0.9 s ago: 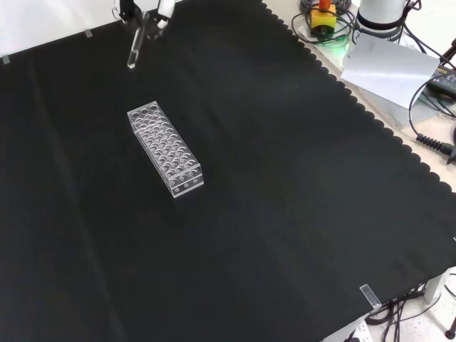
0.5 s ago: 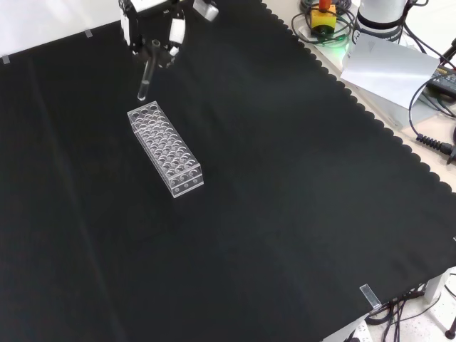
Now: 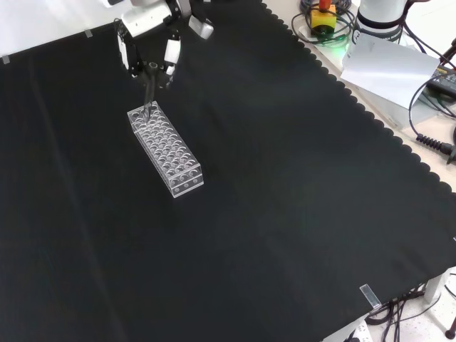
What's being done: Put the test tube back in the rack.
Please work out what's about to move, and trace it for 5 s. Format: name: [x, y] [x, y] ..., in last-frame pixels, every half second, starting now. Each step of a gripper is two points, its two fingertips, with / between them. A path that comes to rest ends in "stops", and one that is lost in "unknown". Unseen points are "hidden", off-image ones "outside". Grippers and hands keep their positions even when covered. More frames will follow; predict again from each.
clear glass test tube: [150, 93] [152, 109] [152, 116] [157, 122] [161, 128] [161, 133] [160, 135] [160, 139] [161, 145] [163, 150] [165, 154]
robot gripper: [143, 81]/[161, 84] [145, 100]/[162, 100] [144, 108]/[162, 106] [147, 114]/[166, 111] [151, 121]/[169, 117] [151, 127]/[170, 122] [150, 129]/[168, 123] [150, 133]/[168, 127] [151, 139]/[168, 133] [153, 145]/[170, 138] [155, 149]/[172, 142]

